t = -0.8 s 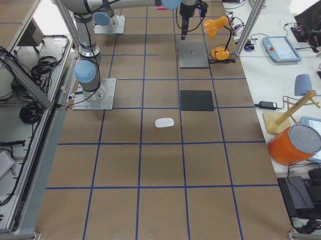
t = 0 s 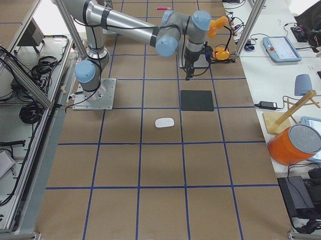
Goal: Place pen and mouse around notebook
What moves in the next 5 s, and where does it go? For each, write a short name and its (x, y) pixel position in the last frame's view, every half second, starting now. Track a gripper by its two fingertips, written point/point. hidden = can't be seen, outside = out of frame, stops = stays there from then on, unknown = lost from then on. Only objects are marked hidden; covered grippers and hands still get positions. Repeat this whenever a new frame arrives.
white computer mouse: (165, 122) (165, 122) (165, 122) (165, 122) (165, 122) (165, 122) (173, 116) (185, 107) (197, 98) stops
pink pen: (163, 8) (163, 8) (163, 8) (163, 8) (163, 8) (163, 8) (163, 8) (163, 8) (163, 7) (164, 12) (167, 19)
left gripper: outside outside outside outside outside (163, 10)/(163, 7) (163, 9)/(163, 7) (163, 9)/(163, 7) (163, 9)/(163, 7) (165, 13)/(164, 11) (168, 19)/(166, 18)
right gripper: (187, 80)/(189, 76) (178, 99)/(179, 93) (170, 117)/(170, 110) (166, 127)/(166, 119) (166, 127)/(166, 119) (166, 127)/(166, 119) (175, 120)/(175, 113) (186, 112)/(186, 104) (198, 103)/(198, 95) (199, 92)/(199, 85) (199, 77)/(200, 71)

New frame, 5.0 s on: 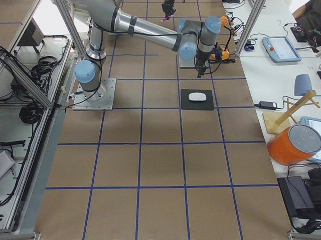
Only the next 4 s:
pink pen: (167, 18) (164, 34) (162, 44) (161, 51) stops
left gripper: (168, 19)/(166, 17) (166, 34)/(163, 33) (165, 44)/(161, 43) (164, 50)/(159, 49) (166, 41)/(160, 40) (170, 24)/(162, 22) outside outside outside
right gripper: (199, 77)/(200, 72) (185, 55)/(186, 51) (181, 46)/(181, 42) (183, 45)/(184, 41) stops

